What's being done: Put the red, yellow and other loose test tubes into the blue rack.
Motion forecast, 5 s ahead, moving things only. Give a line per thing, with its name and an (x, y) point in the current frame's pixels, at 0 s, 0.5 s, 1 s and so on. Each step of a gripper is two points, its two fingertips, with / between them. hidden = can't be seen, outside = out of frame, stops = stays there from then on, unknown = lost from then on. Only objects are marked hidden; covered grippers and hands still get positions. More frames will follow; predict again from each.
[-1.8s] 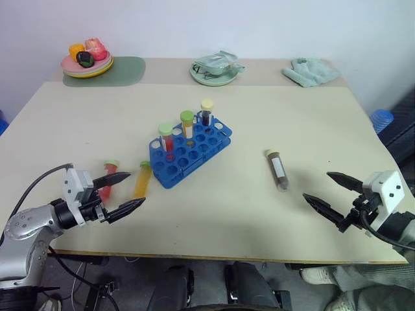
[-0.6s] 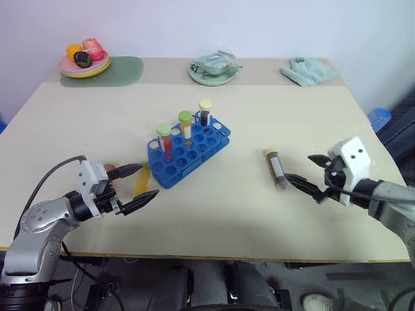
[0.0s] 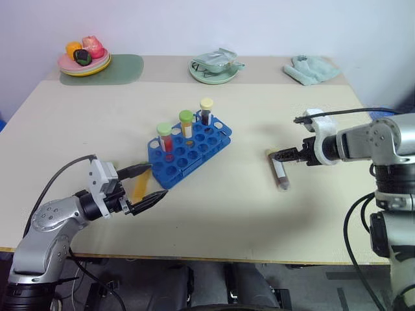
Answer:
brown test tube with cream cap: (278, 169) (278, 169) (278, 169) (272, 153) (249, 118) (231, 89) (226, 98) (221, 108) (222, 113) (219, 115) (217, 119)
left gripper: (152, 165)/(168, 190) (154, 172)/(171, 197) (153, 175)/(171, 200) (151, 174)/(169, 197) (149, 170)/(167, 194) (145, 166)/(163, 188) (139, 160)/(160, 181) (133, 155)/(157, 173) (132, 150)/(156, 168) stops
right gripper: (275, 154)/(271, 157) (270, 155)/(267, 160) (272, 154)/(268, 158) (268, 138)/(262, 143) (251, 104)/(242, 106) (239, 77)/(226, 78) (234, 87)/(221, 88) (230, 97)/(216, 98) (231, 103)/(217, 105) (229, 105)/(214, 107) (227, 108)/(212, 111)

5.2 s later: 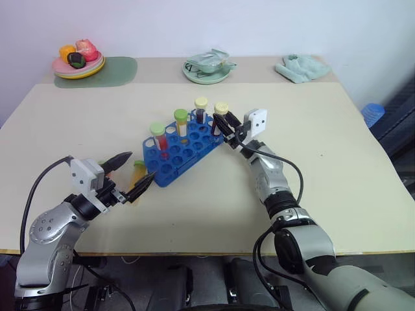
brown test tube with cream cap: (219, 122) (219, 124) (220, 127) (222, 127) (222, 127) (223, 128) (224, 128) (227, 128) stops
yellow test tube with green cap: (136, 183) (138, 182) (141, 181) (141, 181) (141, 181) (141, 181) (143, 180) (145, 179) (139, 179) (128, 180) (148, 162)
red test tube with green cap: (101, 182) (104, 181) (107, 180) (107, 180) (107, 180) (107, 180) (107, 180) (110, 179) (110, 178) (110, 178) (114, 177)
blue test tube rack: (182, 148) (185, 148) (188, 148) (188, 148) (188, 148) (190, 148) (190, 148) (192, 147) (193, 147) stops
left gripper: (132, 152)/(157, 171) (133, 156)/(157, 173) (134, 160)/(158, 176) (137, 164)/(155, 171) (149, 165)/(156, 166) (155, 165)/(161, 163) (148, 174)/(153, 173) (148, 174)/(153, 175) (143, 168)/(147, 172) (129, 168)/(136, 172) (150, 150)/(158, 155)
right gripper: (228, 111)/(213, 114) (244, 121)/(227, 133) (261, 131)/(241, 152) (261, 152)/(251, 183) (259, 154)/(253, 190) (258, 153)/(252, 189) (259, 152)/(252, 187) (259, 151)/(252, 186) (259, 153)/(251, 187) (259, 151)/(250, 185) (258, 146)/(249, 181)

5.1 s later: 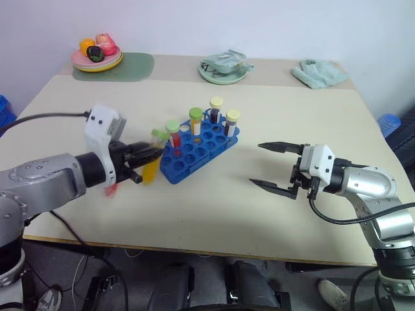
yellow test tube with green cap: (154, 157) (187, 133) (218, 124) (215, 124) (214, 126) (212, 128) (211, 127) (211, 131) (213, 135) (206, 138) (201, 137)
blue test tube rack: (196, 146) (195, 146) (194, 146) (194, 146) (194, 146) (194, 146) (194, 146) (195, 146) (196, 146) (192, 146) (187, 145)
left gripper: (156, 145)/(164, 150) (185, 120)/(198, 127) (217, 113)/(229, 121) (211, 114)/(223, 121) (210, 116)/(222, 123) (209, 117)/(220, 124) (207, 116)/(218, 123) (207, 121)/(218, 127) (209, 127)/(219, 133) (188, 109)/(210, 121) (152, 71)/(177, 75)
right gripper: (257, 145)/(249, 179) (266, 143)/(254, 176) (276, 140)/(259, 172) (277, 141)/(260, 172) (278, 140)/(261, 171) (279, 140)/(261, 170) (279, 140)/(261, 170) (280, 142)/(262, 172) (281, 143)/(263, 172) (280, 141)/(262, 171) (274, 139)/(256, 168)

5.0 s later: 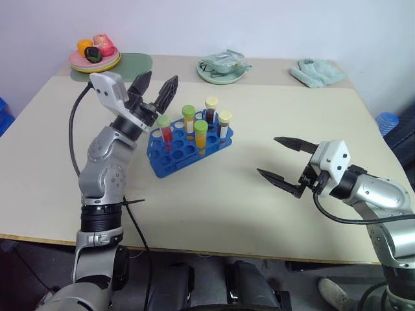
red test tube with green cap: hidden (110, 178) (110, 178) (107, 178) (105, 178) (116, 166) (157, 129) (175, 129) (183, 137) (181, 137) (178, 141)
left gripper: (152, 71)/(177, 75) (112, 125)/(128, 126) (93, 184)/(98, 187) (98, 175)/(104, 178) (103, 166)/(110, 169) (114, 153)/(124, 157) (153, 118)/(166, 123) (170, 118)/(185, 124) (178, 127)/(193, 133) (175, 128)/(191, 134) (173, 133)/(187, 139)
right gripper: (274, 139)/(256, 168) (264, 144)/(252, 176) (255, 150)/(248, 183) (257, 151)/(248, 184) (259, 152)/(249, 185) (264, 150)/(253, 182) (267, 145)/(254, 176) (272, 142)/(258, 173) (275, 144)/(260, 173) (278, 146)/(262, 175) (279, 145)/(263, 175)

